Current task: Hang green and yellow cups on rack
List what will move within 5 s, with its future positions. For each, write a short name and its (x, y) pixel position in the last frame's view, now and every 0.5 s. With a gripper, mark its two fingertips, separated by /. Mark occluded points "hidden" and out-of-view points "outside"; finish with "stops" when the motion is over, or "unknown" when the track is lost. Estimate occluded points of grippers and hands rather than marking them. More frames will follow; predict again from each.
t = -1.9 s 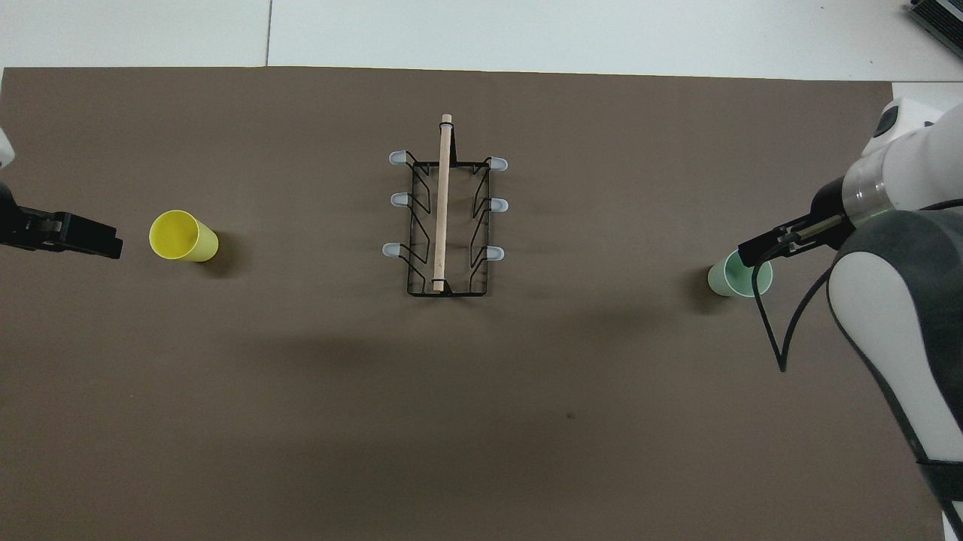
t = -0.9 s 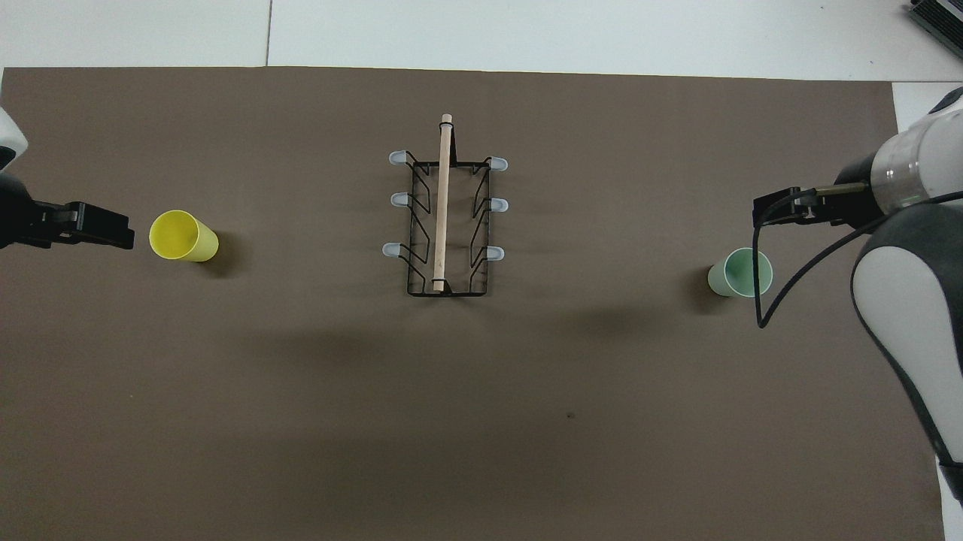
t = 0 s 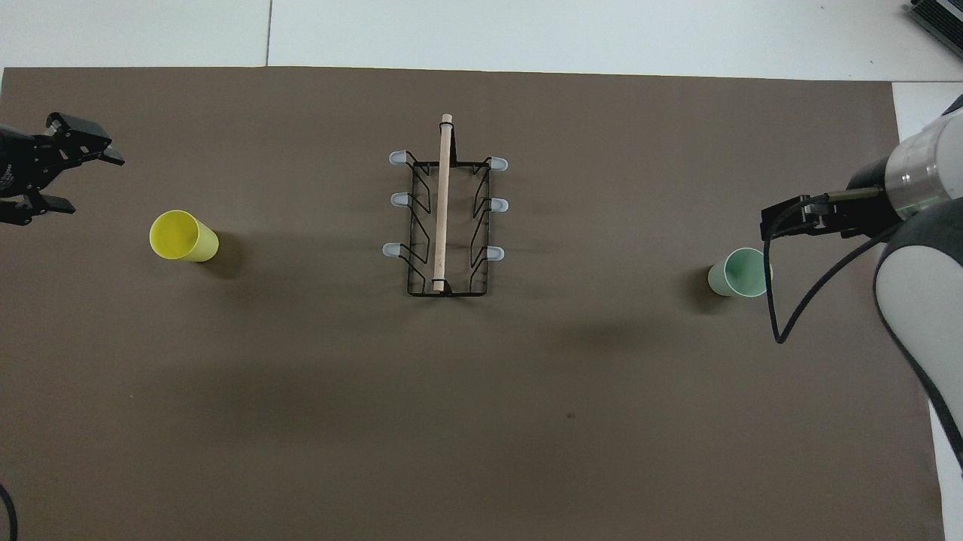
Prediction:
yellow cup: (184, 236) (184, 236) (184, 236) (184, 236) (184, 236) (184, 236) (187, 234) (190, 231) (193, 230) (203, 227) (210, 216)
robot's left gripper: (113, 158)/(68, 203) (131, 165)/(105, 216) (137, 178)/(127, 227) (142, 188)/(144, 239) (161, 208)/(170, 256) (163, 214)/(181, 259) (167, 215)/(189, 258) (182, 216)/(204, 259) (199, 214)/(220, 259) (211, 212)/(228, 257) (213, 202)/(225, 236)
robot's right gripper: (841, 230)/(767, 232) (842, 230)/(768, 232) (841, 230)/(767, 232) (841, 230)/(767, 232) (848, 228)/(772, 232) (846, 240)/(768, 249) (858, 261)/(786, 295) (812, 243)/(779, 302) (745, 231)/(738, 290) (705, 244)/(711, 298) (704, 251)/(713, 303)

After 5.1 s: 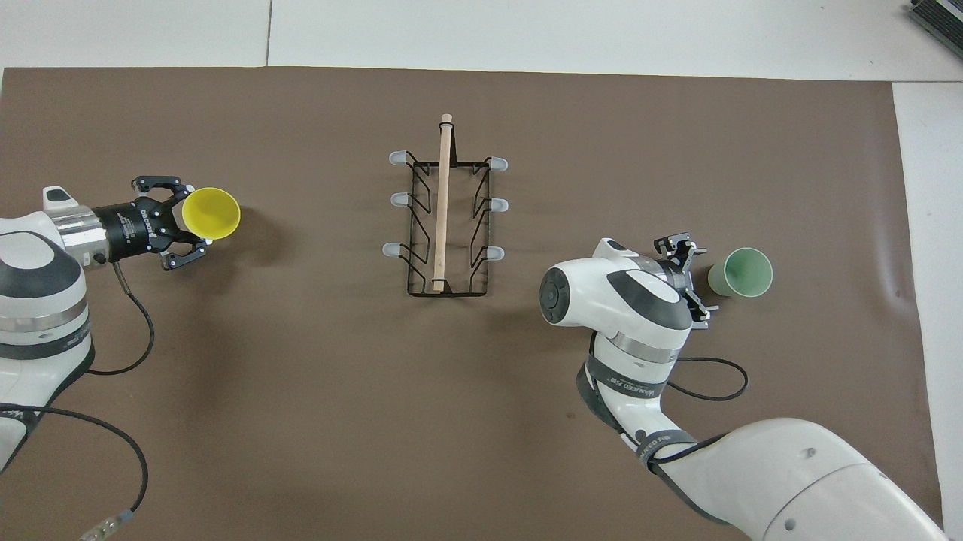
yellow cup: (211, 213) (195, 207) (181, 203) (215, 206) (268, 216) (304, 215) (327, 190) (349, 204) (381, 238) (399, 250) (402, 252)
green cup: (740, 274) (740, 274) (743, 274) (749, 274) (754, 272) (758, 268) hidden (698, 278) (632, 268) (634, 219) (594, 205)
robot's left gripper: (208, 194)/(221, 229) (192, 181)/(204, 218) (167, 174)/(177, 214) (194, 174)/(194, 217) (250, 178)/(239, 220) (286, 168)/(262, 205) (314, 150)/(283, 182) (353, 174)/(320, 200) (377, 200)/(343, 223) (407, 216)/(355, 247) (384, 180)/(330, 212)
robot's right gripper: (702, 253)/(712, 304) (712, 253)/(727, 303) (729, 250)/(744, 299) (734, 253)/(748, 298) (740, 257)/(750, 289) (745, 251)/(748, 285) (713, 253)/(707, 291) (667, 255)/(655, 293) (602, 243)/(587, 283) (597, 187)/(581, 229) (571, 166)/(548, 208)

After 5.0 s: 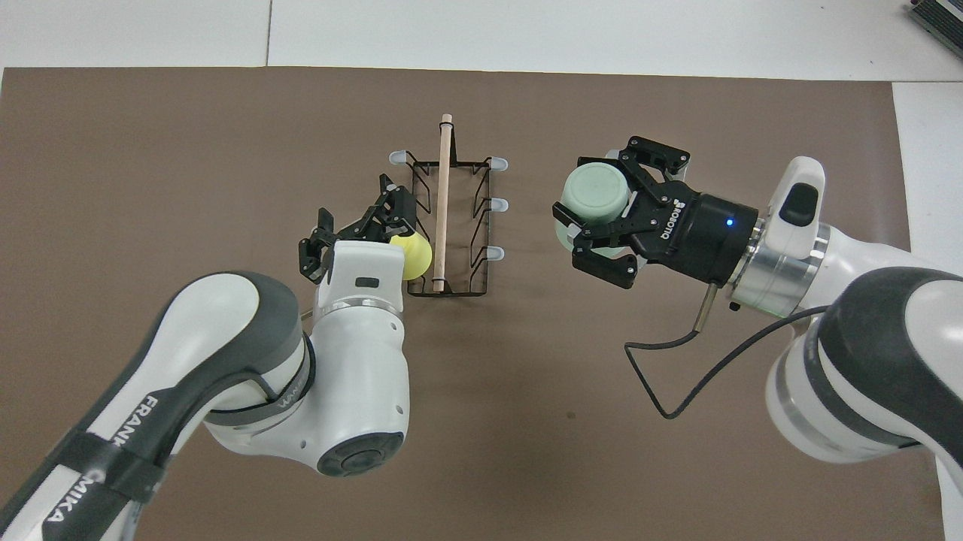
green cup: (596, 204) (559, 217) (519, 234) (493, 249) (485, 259) stops
robot's left gripper: (388, 183)/(333, 214) (331, 149)/(277, 180) (289, 93)/(245, 138) (233, 57)/(211, 111) (198, 49)/(176, 101) (181, 72)/(142, 113) (165, 147)/(98, 158) (137, 229)/(59, 226) (116, 251)/(33, 248) stops
robot's right gripper: (573, 165)/(550, 208) (527, 187)/(505, 227) (484, 210)/(461, 247) (477, 218)/(455, 253) (470, 232)/(451, 266) (473, 239)/(455, 272) (480, 242)/(461, 276) (498, 218)/(466, 269) (489, 191)/(454, 252) (540, 174)/(523, 245) (592, 227)/(594, 294)

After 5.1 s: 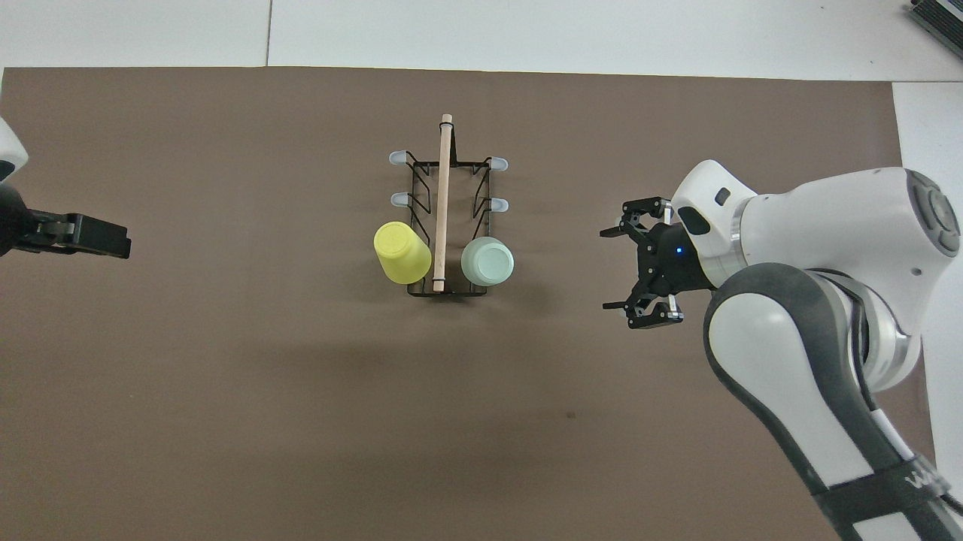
robot's right gripper: (604, 237)/(607, 302) (694, 233)/(676, 290) (778, 217)/(748, 269) (808, 220)/(760, 258) (814, 234)/(759, 260) (816, 233)/(761, 258) (818, 232)/(762, 257) (813, 231)/(755, 254) stops

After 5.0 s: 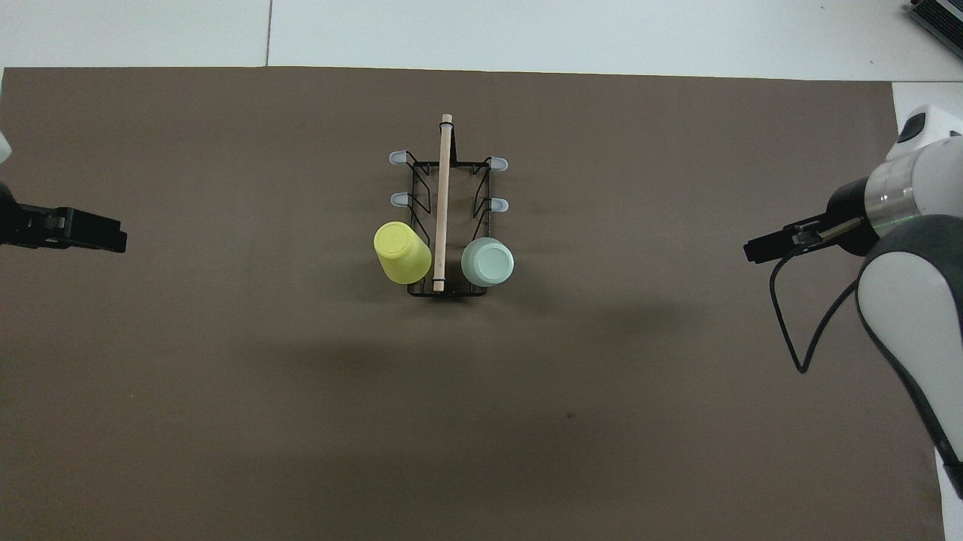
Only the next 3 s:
robot's right gripper: (812, 233)/(751, 252) (827, 230)/(763, 249) (830, 230)/(766, 249) (832, 253)/(763, 269) (823, 268)/(749, 272) (825, 258)/(750, 260) (825, 243)/(750, 245)

